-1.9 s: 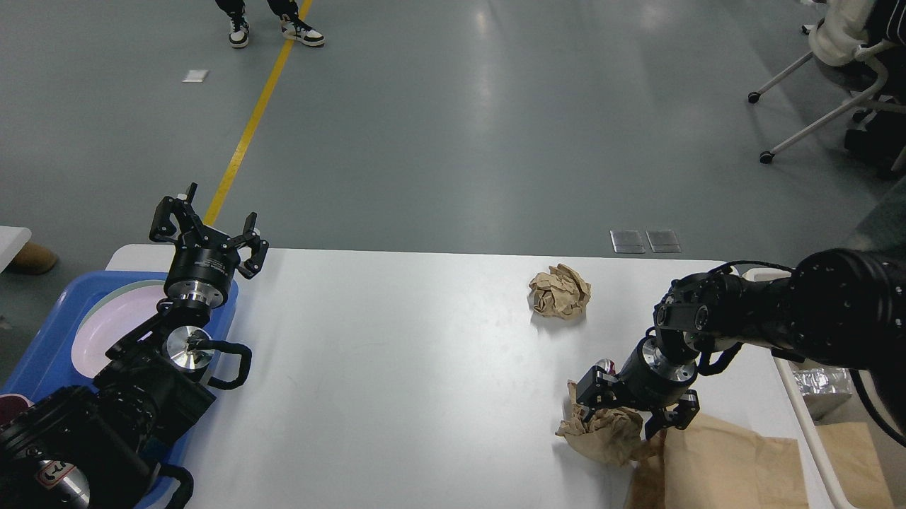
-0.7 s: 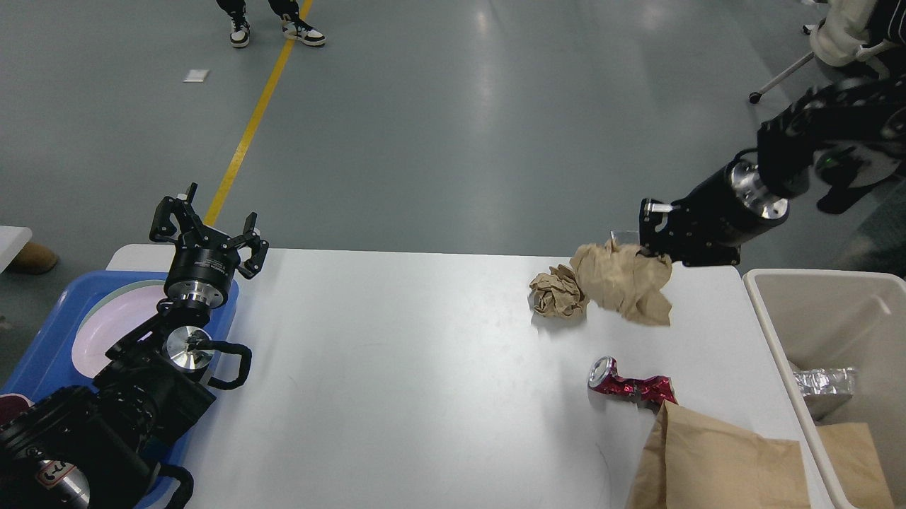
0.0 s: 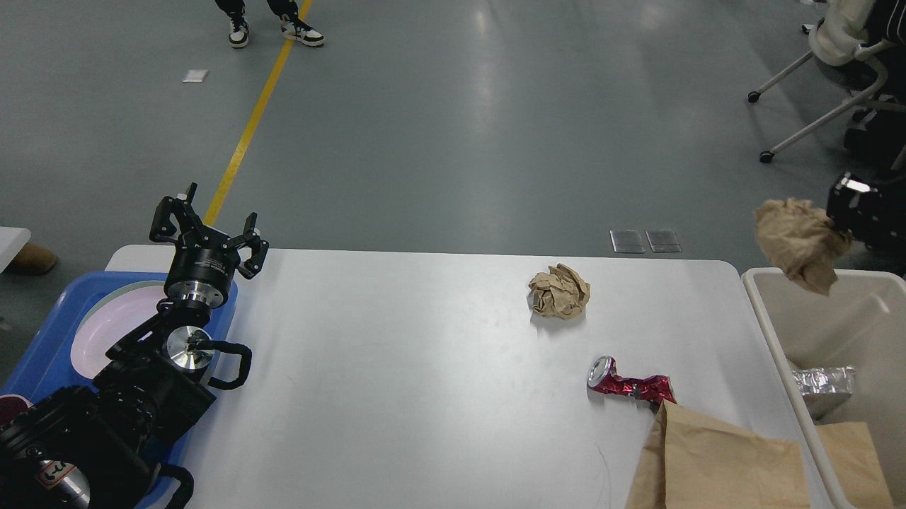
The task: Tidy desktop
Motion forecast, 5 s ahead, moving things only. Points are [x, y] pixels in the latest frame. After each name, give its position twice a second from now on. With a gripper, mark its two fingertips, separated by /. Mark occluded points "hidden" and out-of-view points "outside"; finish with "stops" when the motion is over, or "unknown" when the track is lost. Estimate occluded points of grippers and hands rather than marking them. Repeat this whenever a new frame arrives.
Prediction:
large crumpled brown paper: [801, 245] [878, 362] hidden hidden hidden hidden hidden hidden hidden hidden hidden
flat brown paper bag: [719, 464] [719, 464] [719, 464] [719, 464] [719, 464] [719, 464] [719, 464] [723, 467] [731, 469] [745, 445] [768, 349]
robot's right gripper: [802, 214]/[808, 218] [897, 327]/outside [854, 324]/outside [775, 253]/[840, 287] [740, 282]/[816, 313] [794, 405]/[871, 444] [768, 468]/[842, 504] [766, 488]/outside [775, 502]/[775, 502] [800, 470]/[800, 470] [798, 296]/[798, 296]

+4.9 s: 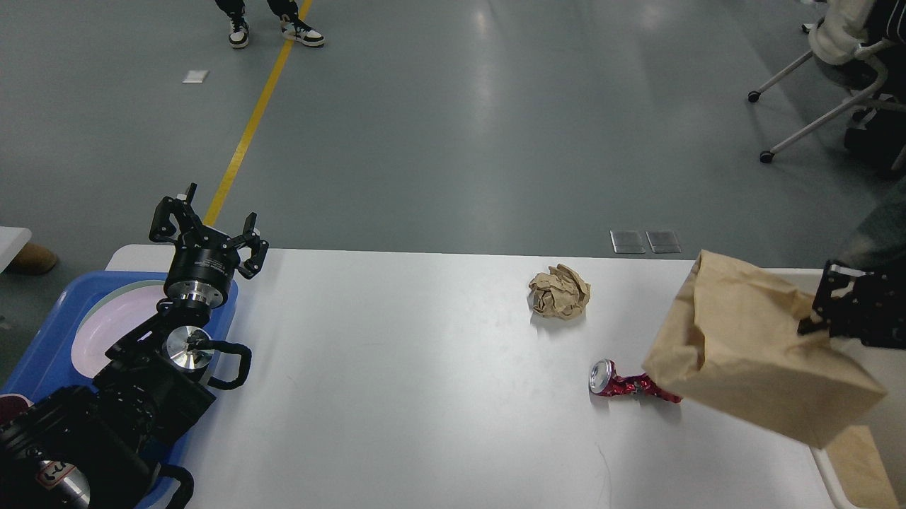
flat brown paper bag: [759, 349] [805, 348] [850, 346] [862, 360] [840, 383] [828, 396] stops
robot's right gripper: [801, 341]/[801, 341] [818, 197]/[818, 197] outside outside [800, 214]/[860, 243] [640, 191]/[709, 204] [620, 250]/[688, 269] [643, 332]/[676, 382] [636, 342]/[656, 395] [635, 355]/[646, 388] [622, 377]/[622, 380]

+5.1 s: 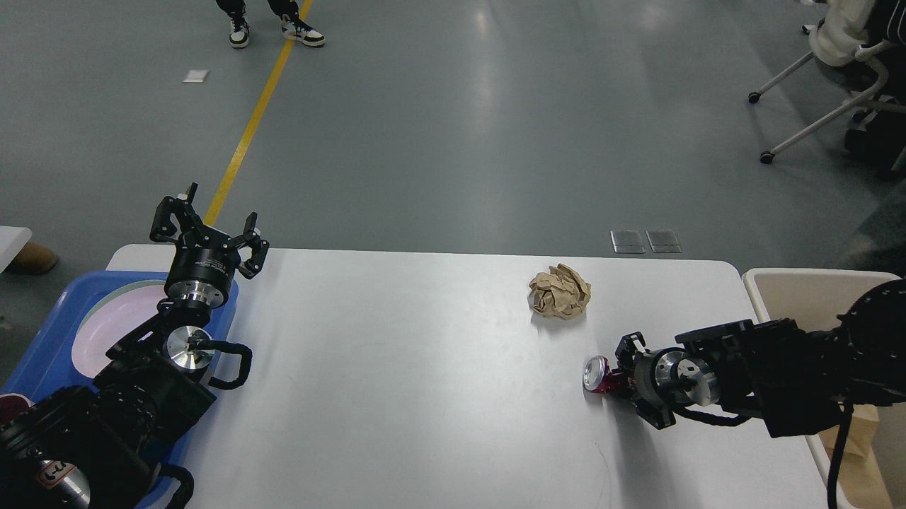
crushed red can: [627, 380] [625, 360] [661, 223] [764, 193] [807, 318] [807, 392] hidden hidden hidden hidden hidden
robot's right gripper: [618, 378]/[618, 378] [613, 359]/[613, 359] [656, 218]/[656, 218] [759, 160]/[759, 160] [888, 298]/outside [843, 307]/[887, 356] [700, 160]/[758, 189] [554, 203]/[624, 221] [580, 260]/[634, 281] [534, 277]/[580, 300] [543, 288]/[584, 312]

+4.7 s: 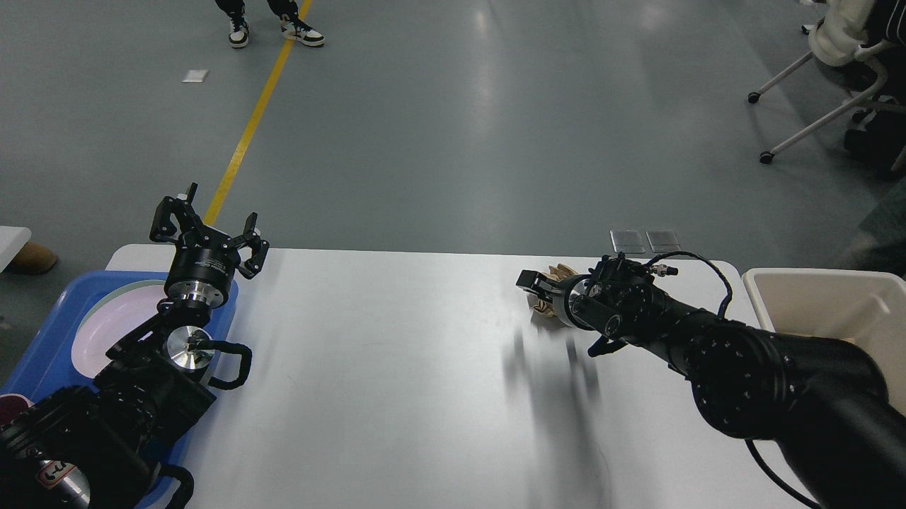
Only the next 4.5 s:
small brown paper ball: [559, 293] [562, 292] [564, 292] [562, 294] [571, 271] [602, 211] [640, 104] [777, 192] [883, 286] hidden
robot's right gripper: [530, 285]/[574, 308] [553, 290]/[587, 311] [559, 291]/[580, 304] [567, 303]/[567, 303] [553, 304]/[553, 304] [609, 218]/[609, 218] [650, 100]/[650, 100] [807, 181]/[807, 181] [887, 312]/outside [879, 301]/[891, 357]

